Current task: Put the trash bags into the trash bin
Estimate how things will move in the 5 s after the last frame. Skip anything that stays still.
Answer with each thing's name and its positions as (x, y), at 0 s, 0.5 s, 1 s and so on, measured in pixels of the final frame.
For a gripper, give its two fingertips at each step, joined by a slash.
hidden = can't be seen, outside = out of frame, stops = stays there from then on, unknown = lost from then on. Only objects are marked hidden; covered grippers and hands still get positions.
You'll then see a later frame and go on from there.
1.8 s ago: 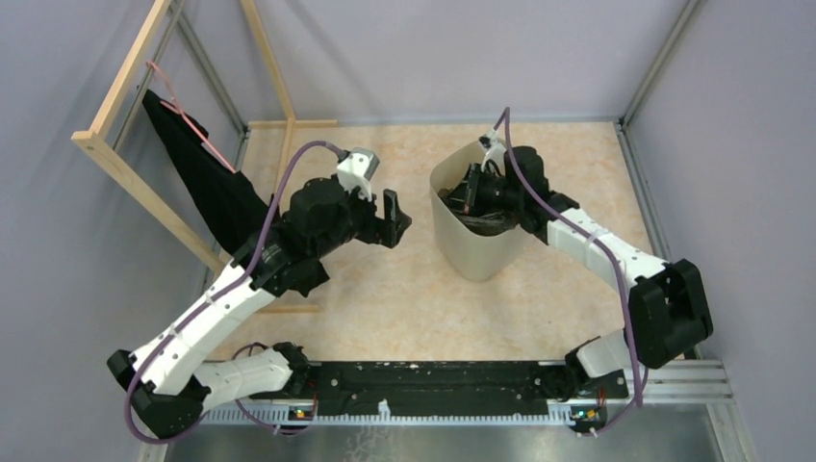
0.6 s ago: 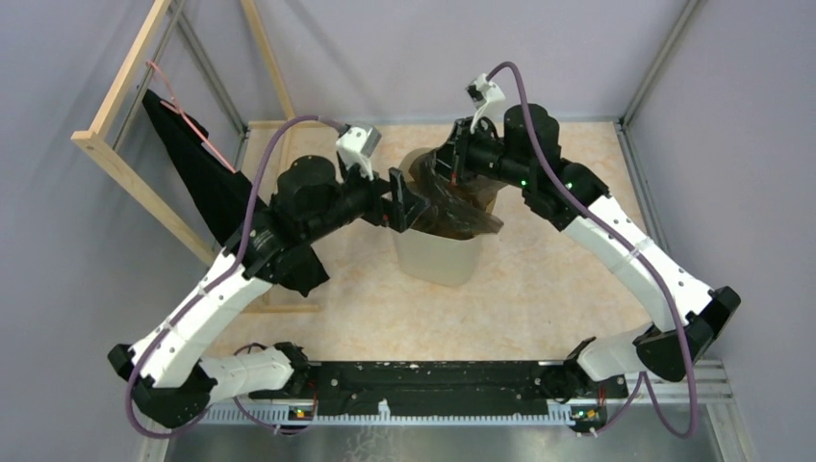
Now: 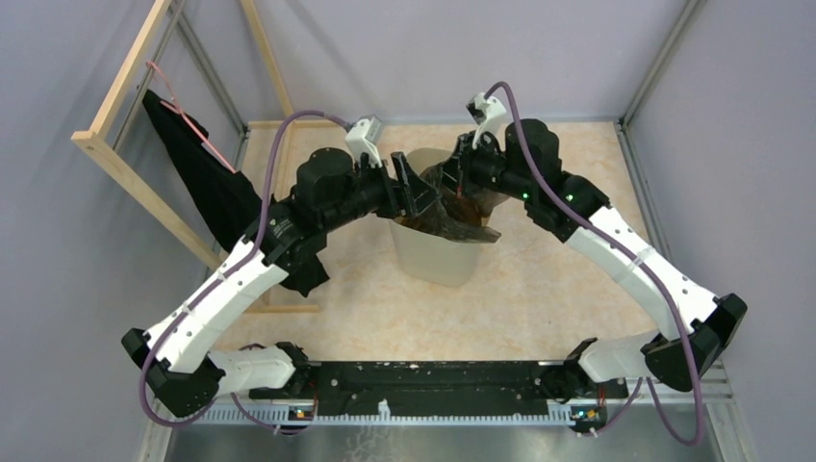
robot's left gripper: (416, 190)/(440, 191) (412, 180)/(421, 180) (416, 179)/(419, 179) (404, 183)/(404, 183) (402, 188)/(402, 188) (396, 188)/(396, 188) (401, 194)/(401, 194) (401, 194)/(401, 194) (405, 196)/(405, 196) (400, 198)/(400, 198) (373, 193)/(373, 193)
robot's right gripper: (430, 173)/(430, 173) (429, 170)/(429, 170) (427, 173)/(428, 172) (438, 187)/(459, 179) (435, 186)/(458, 186) (431, 169)/(451, 184) (409, 162)/(422, 171) (420, 185)/(431, 186) (408, 198)/(416, 199) (419, 189)/(419, 189) (496, 200)/(496, 200)

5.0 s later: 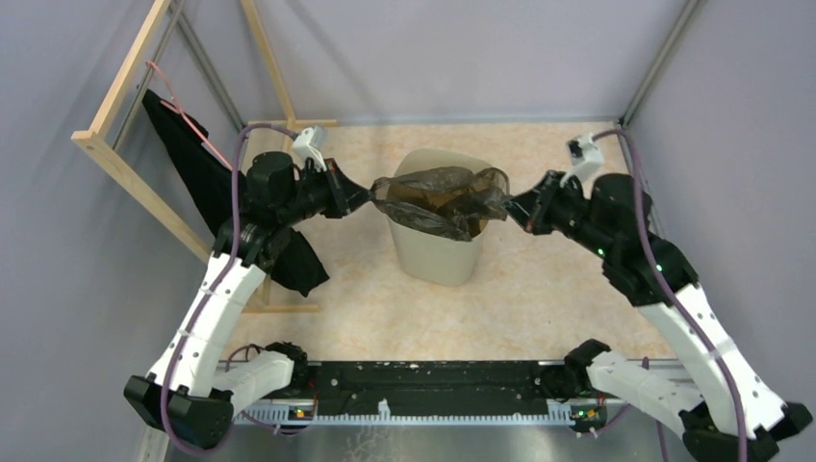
robot's left gripper: (372, 193)/(372, 193) (359, 200)/(359, 200) (360, 208)/(360, 208) (373, 217)/(373, 217) (364, 223)/(372, 222) (338, 186)/(369, 194) (406, 188)/(436, 204) (420, 187)/(428, 192) (412, 167)/(412, 167) (398, 161)/(398, 161) (396, 159)/(396, 159)
robot's right gripper: (500, 202)/(500, 202) (521, 236)/(521, 236) (522, 256)/(522, 256) (509, 246)/(509, 246) (506, 241)/(514, 241) (509, 210)/(547, 207) (489, 191)/(505, 187) (495, 169)/(495, 169) (496, 157)/(501, 156) (511, 174)/(536, 176) (499, 185)/(505, 187)

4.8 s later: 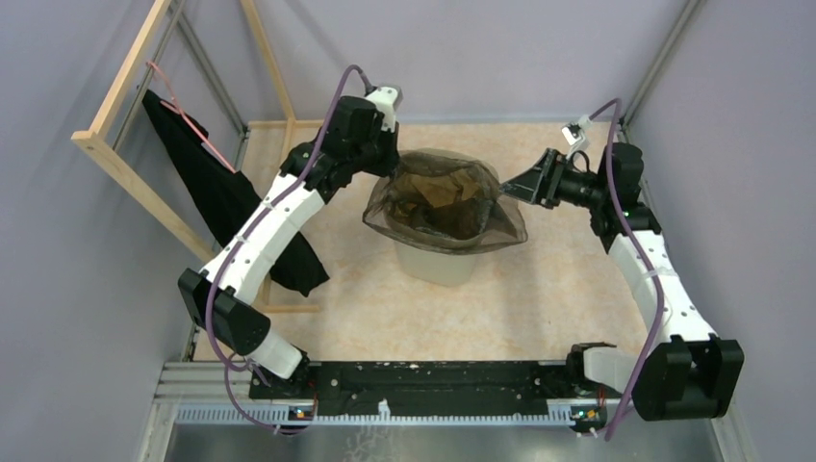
robot's left gripper: (398, 160)/(398, 160) (395, 156)/(395, 156) (387, 147)/(388, 148) (390, 148)/(390, 148) (389, 147)/(389, 147) (392, 138)/(392, 138) (393, 143)/(393, 143) (388, 176)/(388, 176) (375, 171)/(387, 170) (348, 167)/(382, 168) (363, 181)/(392, 182)
robot's right gripper: (499, 187)/(509, 189) (496, 183)/(500, 185) (495, 180)/(495, 180) (494, 188)/(499, 189) (497, 186)/(497, 186) (503, 163)/(503, 163) (503, 163)/(503, 163) (501, 179)/(501, 179) (504, 180)/(506, 181) (528, 170)/(551, 174) (442, 219)/(460, 211)

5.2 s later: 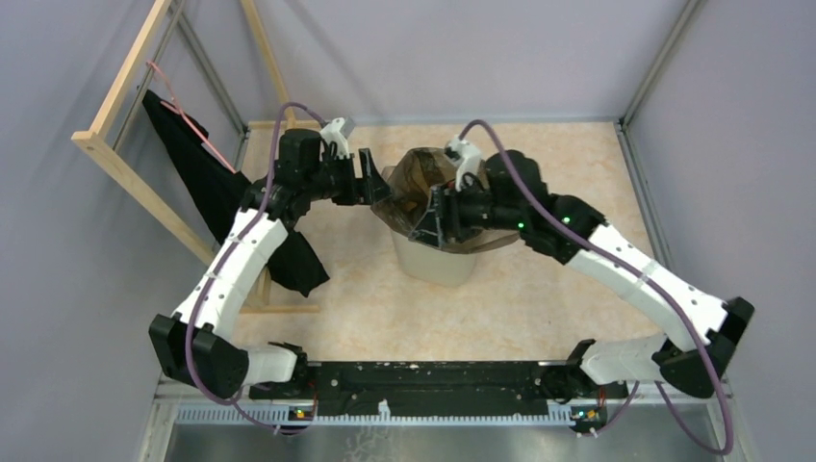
robot's left gripper: (368, 191)/(392, 191) (372, 197)/(386, 197) (361, 196)/(384, 195) (364, 193)/(383, 192) (377, 188)/(387, 187) (385, 203)/(386, 202) (392, 213)/(392, 213) (380, 222)/(381, 222) (360, 197)/(377, 195) (384, 200)/(391, 198) (392, 218)/(392, 218)
robot's right gripper: (410, 234)/(428, 224) (399, 241)/(417, 231) (399, 268)/(411, 257) (403, 268)/(420, 253) (435, 249)/(452, 238) (491, 220)/(509, 217) (530, 205)/(545, 208) (504, 222)/(511, 225) (504, 219)/(505, 219) stops

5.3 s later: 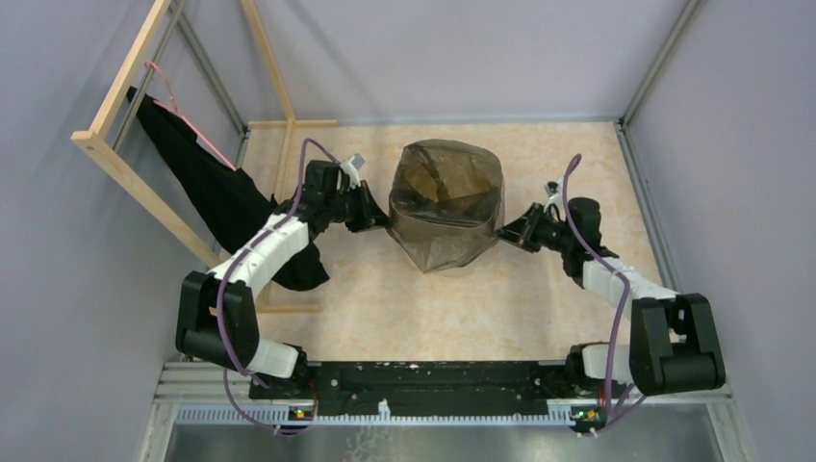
dark translucent trash bag: (445, 204) (444, 204) (443, 205) (441, 205) (442, 205) (444, 205) (447, 204) (449, 203) (437, 226) (427, 248) (428, 251)
cream plastic trash bin: (446, 207) (445, 206) (445, 207) (445, 207) (445, 207) (446, 207) (447, 208) (447, 208) (436, 228) (425, 246) (424, 247)
robot's left gripper: (392, 223)/(392, 223) (388, 225)/(388, 225) (381, 227)/(382, 227) (379, 228)/(379, 228) (382, 227)/(382, 227) (385, 228)/(385, 228) (386, 215)/(387, 214) (382, 218)/(390, 216) (383, 207)/(396, 205) (387, 215)/(400, 213) (370, 214)/(390, 212)
robot's right gripper: (493, 233)/(493, 233) (487, 240)/(491, 242) (496, 233)/(515, 236) (466, 175)/(494, 162) (442, 202)/(454, 194) (426, 202)/(453, 188) (444, 154)/(475, 148) (480, 138)/(505, 142) (472, 178)/(481, 189) (468, 205)/(480, 211) (492, 203)/(499, 210)

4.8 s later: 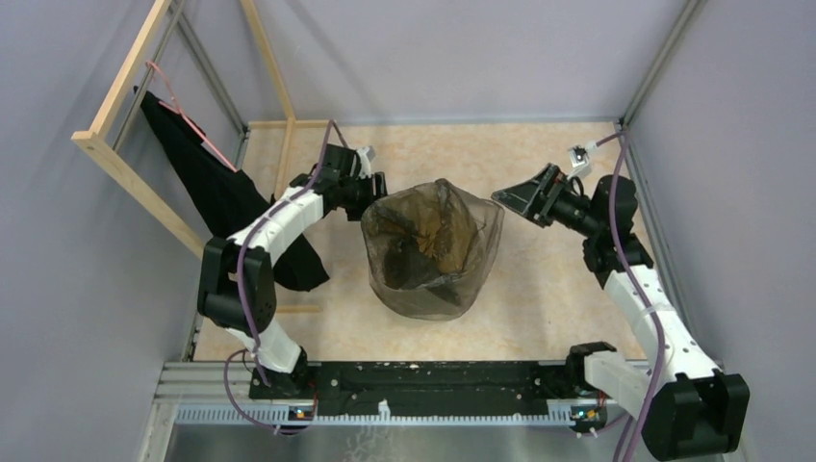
dark translucent trash bag: (431, 249) (427, 258) (426, 265) (426, 265) (426, 265) (426, 265) (423, 265) (417, 264) (412, 263) stops
cream plastic trash bin: (425, 246) (424, 251) (423, 257) (423, 257) (423, 257) (423, 257) (421, 257) (415, 257) (410, 257) stops
robot's left gripper: (377, 218)/(395, 216) (363, 215)/(385, 214) (355, 230)/(380, 229) (333, 205)/(365, 204) (329, 201)/(362, 201) (326, 201)/(360, 201) (309, 196)/(346, 195) (294, 193)/(333, 190) (292, 193)/(331, 190) (291, 193)/(330, 190) (296, 209)/(333, 206)
robot's right gripper: (493, 194)/(506, 202) (473, 233)/(476, 237) (467, 244)/(474, 248) (471, 176)/(501, 170) (402, 264)/(417, 250) (416, 265)/(417, 262) (425, 281)/(425, 280) (425, 288)/(426, 287) (425, 295)/(427, 289) (411, 284)/(420, 268) (405, 287)/(419, 263)

